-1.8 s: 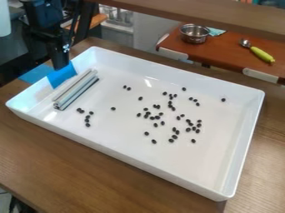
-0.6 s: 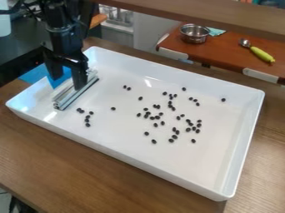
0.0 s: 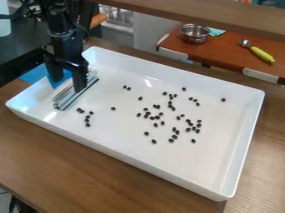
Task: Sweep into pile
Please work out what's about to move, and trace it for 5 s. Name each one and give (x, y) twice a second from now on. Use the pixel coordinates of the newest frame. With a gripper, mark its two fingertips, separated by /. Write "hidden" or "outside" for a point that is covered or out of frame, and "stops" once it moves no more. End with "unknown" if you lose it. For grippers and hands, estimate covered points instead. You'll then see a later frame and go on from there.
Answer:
silver metal bar: (76, 90) (74, 90) (82, 95) (101, 105) (132, 120) (167, 136) (192, 148) (183, 127) (137, 99) (96, 82) (100, 87)
black beans: (160, 114) (160, 114) (161, 115) (163, 116) (169, 119) (183, 125) (198, 134) (204, 138) stops
black robot gripper: (56, 82)/(80, 92) (61, 87)/(75, 94) (69, 93)/(81, 99) (89, 103)/(102, 109) (121, 118)/(135, 125) (156, 136)/(172, 143) (180, 149)/(198, 157) (171, 127)/(188, 133) (125, 98)/(140, 103) (85, 79)/(98, 84) (90, 84)/(102, 89)

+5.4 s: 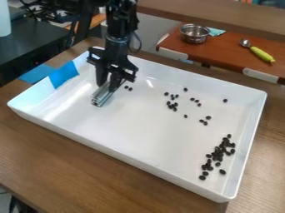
silver metal bar: (110, 87) (131, 94) (152, 98) (173, 104) (189, 113) (198, 123) (209, 133) (209, 132) (169, 85) (120, 99) (111, 114)
black beans: (204, 137) (204, 138) (207, 136) (211, 136) (215, 139) (218, 144) (222, 147) (225, 149) stops
black robot gripper: (101, 86)/(113, 92) (124, 92)/(136, 99) (144, 95)/(157, 102) (166, 101)/(178, 110) (181, 109)/(195, 121) (190, 118)/(204, 130) (201, 128)/(216, 140) (200, 127)/(216, 137) (156, 82)/(169, 88) (108, 94)/(118, 102) (99, 108)/(110, 116)

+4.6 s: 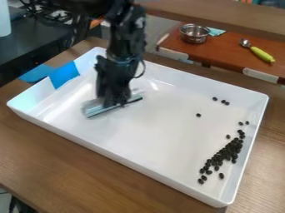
silver metal bar: (113, 104) (111, 117) (115, 126) (128, 132) (142, 137) (167, 147) (191, 157) (200, 154) (156, 105) (100, 79) (85, 89)
black robot gripper: (101, 99)/(110, 106) (99, 111)/(110, 119) (103, 121)/(116, 129) (118, 129)/(131, 137) (132, 137)/(146, 145) (156, 147)/(172, 155) (180, 157)/(199, 164) (189, 154)/(209, 159) (143, 102)/(160, 106) (86, 76)/(100, 81) (72, 86)/(83, 92)

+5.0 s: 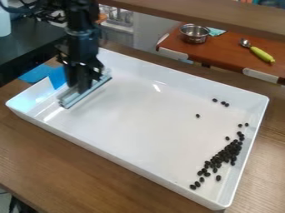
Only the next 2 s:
silver metal bar: (85, 89) (122, 95) (146, 99) (162, 104) (171, 107)
black robot gripper: (72, 86)/(83, 92) (113, 90)/(124, 97) (139, 93)/(150, 100) (155, 98)/(165, 107) (164, 101)/(174, 111)

